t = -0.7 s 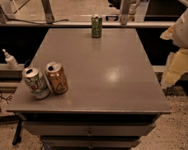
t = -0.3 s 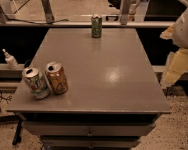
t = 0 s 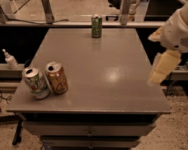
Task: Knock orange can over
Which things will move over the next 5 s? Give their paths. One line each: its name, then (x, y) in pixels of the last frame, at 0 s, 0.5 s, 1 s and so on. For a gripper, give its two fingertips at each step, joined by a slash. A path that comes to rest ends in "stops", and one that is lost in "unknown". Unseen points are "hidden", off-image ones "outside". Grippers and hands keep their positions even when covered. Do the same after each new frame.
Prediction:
orange can: (57, 78) (57, 78) (57, 78) (57, 78) (57, 78) (57, 78) (58, 75) (63, 68) (76, 55) (87, 43) (94, 47)
robot gripper: (151, 84)/(149, 38) (116, 88)/(117, 45) (93, 90)/(97, 51) (77, 93)/(82, 56) (66, 93)/(74, 59) (58, 92)/(67, 63) (57, 86)/(63, 67) (63, 77)/(67, 65) (77, 65)/(80, 52) (89, 53)/(91, 40) (97, 56)/(97, 43)

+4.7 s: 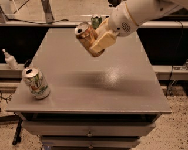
orange can: (89, 40) (96, 50) (103, 61) (109, 68) (113, 67) (117, 66) (119, 67) (119, 67) (118, 66) (117, 63) (117, 60)
robot gripper: (91, 50)/(93, 37) (99, 59)/(100, 46) (107, 69)/(107, 56) (113, 76)/(112, 62) (117, 76)/(115, 59) (120, 77)/(117, 57) (120, 79)/(117, 54) (119, 79)/(117, 52) (125, 74)/(123, 43) (146, 64)/(143, 24) (163, 60)/(157, 18)

